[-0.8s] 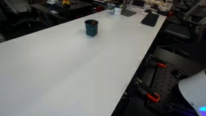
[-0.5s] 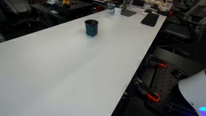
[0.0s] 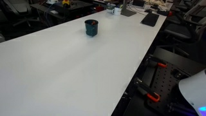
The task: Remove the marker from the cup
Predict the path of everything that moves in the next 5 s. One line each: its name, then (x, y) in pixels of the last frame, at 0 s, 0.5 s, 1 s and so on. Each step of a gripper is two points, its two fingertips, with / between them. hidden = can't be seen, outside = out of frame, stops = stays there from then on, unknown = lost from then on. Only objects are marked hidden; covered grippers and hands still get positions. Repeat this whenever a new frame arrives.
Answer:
gripper: outside outside outside outside outside outside outside/(108, 0) (118, 1)/(106, 4) (112, 3)/(100, 6) (106, 5)/(95, 8) (101, 6)/(90, 8)

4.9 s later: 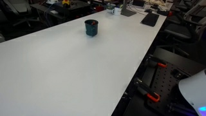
marker with orange cap: (91, 27) (91, 27) (91, 27) (91, 27) (91, 27) (91, 27) (91, 27) (92, 26) (90, 18) (82, 10) (72, 16)
gripper: (103, 5)/(92, 8) (97, 10)/(86, 11) (94, 15)/(86, 16) (94, 19)/(87, 20) (94, 21)/(89, 22) (97, 22)/(92, 23) (95, 24)/(93, 24) (95, 24)/(93, 24) (93, 14)/(91, 15) (84, 7)/(82, 8) (75, 13)/(73, 14)

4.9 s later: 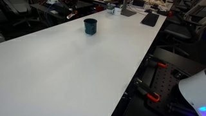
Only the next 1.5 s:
marker with orange cap: (72, 15) (74, 22) (76, 28) (77, 34)
gripper: (76, 13)/(74, 14) (73, 18)/(71, 20) (77, 27)/(76, 29) (83, 28)/(79, 33)

